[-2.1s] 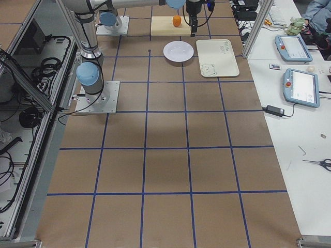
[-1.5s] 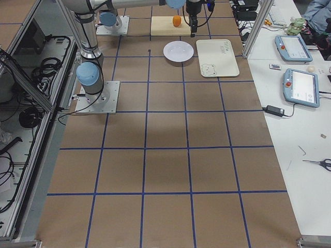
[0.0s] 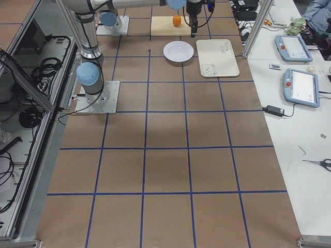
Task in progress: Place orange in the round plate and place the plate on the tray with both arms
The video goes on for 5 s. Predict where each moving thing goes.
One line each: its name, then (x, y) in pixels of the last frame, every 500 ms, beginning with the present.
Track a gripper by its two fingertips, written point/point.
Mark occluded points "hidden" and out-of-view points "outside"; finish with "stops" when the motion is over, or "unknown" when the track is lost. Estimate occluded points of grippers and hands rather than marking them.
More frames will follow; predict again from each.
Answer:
orange: (177, 21) (177, 21) (177, 21) (177, 21) (177, 21) (177, 21) (177, 21) (178, 23) (179, 30) (180, 37) (181, 42)
left gripper: outside outside outside (180, 17)/(178, 13) (180, 19)/(178, 15) (179, 22)/(177, 18) (179, 23)/(177, 19) (179, 26)/(177, 21) (180, 33)/(178, 28) (181, 40)/(179, 35) outside

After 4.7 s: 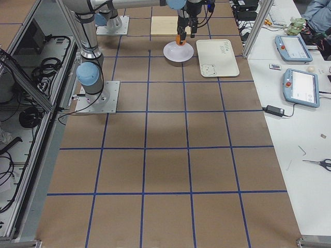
orange: (180, 40) (182, 44) (183, 48) (184, 50) hidden hidden hidden hidden hidden hidden hidden
round white plate: (178, 51) (178, 51) (178, 51) (178, 51) (178, 51) (178, 51) (178, 51) (178, 51) (177, 51) (182, 47) (195, 48)
right gripper: (192, 38)/(192, 33) (195, 40)/(194, 35) (197, 42)/(196, 37) (195, 47)/(195, 42) (189, 55)/(189, 51) (184, 61)/(184, 57) (183, 61)/(182, 57) (181, 60)/(181, 57) (181, 59)/(181, 57) (184, 55)/(184, 53) (196, 56)/(196, 54)

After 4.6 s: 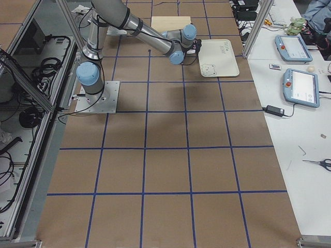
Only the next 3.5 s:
round white plate: (183, 47) (197, 48) (211, 49) (216, 50) stops
right gripper: (185, 55)/(185, 53) (198, 56)/(198, 54) (211, 58)/(211, 56) (216, 60)/(215, 56) (215, 56)/(214, 51) (210, 43)/(210, 39) (198, 39)/(198, 34) (190, 36)/(190, 31)

